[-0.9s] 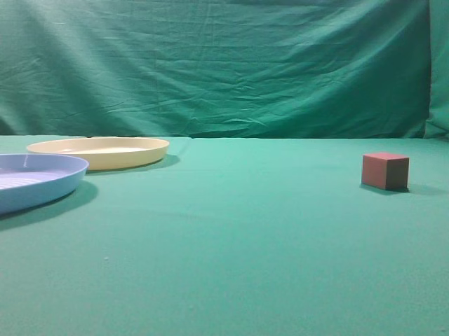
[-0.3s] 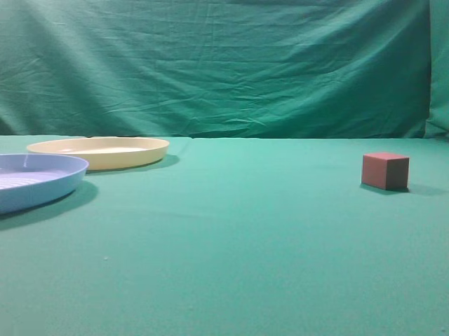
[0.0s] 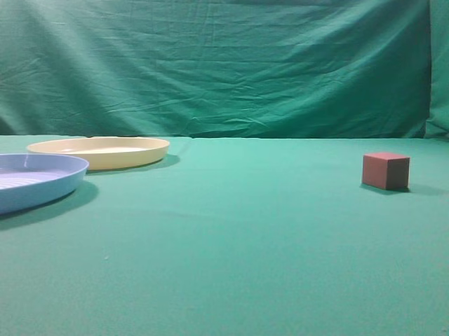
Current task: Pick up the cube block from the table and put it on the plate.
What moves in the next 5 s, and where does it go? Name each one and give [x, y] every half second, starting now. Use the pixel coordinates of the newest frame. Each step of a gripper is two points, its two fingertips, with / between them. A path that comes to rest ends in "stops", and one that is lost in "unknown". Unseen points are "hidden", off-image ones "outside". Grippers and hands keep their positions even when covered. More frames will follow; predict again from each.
red-brown cube block: [386, 171] [386, 171] [386, 171] [386, 171] [362, 150] [288, 86] [144, 87] [107, 141] [104, 148] stops
black robot gripper: outside outside outside outside [338, 130]/[396, 127] [271, 83]/[307, 77] [129, 87]/[158, 81] [77, 142]/[132, 132] [130, 42]/[147, 44] outside outside

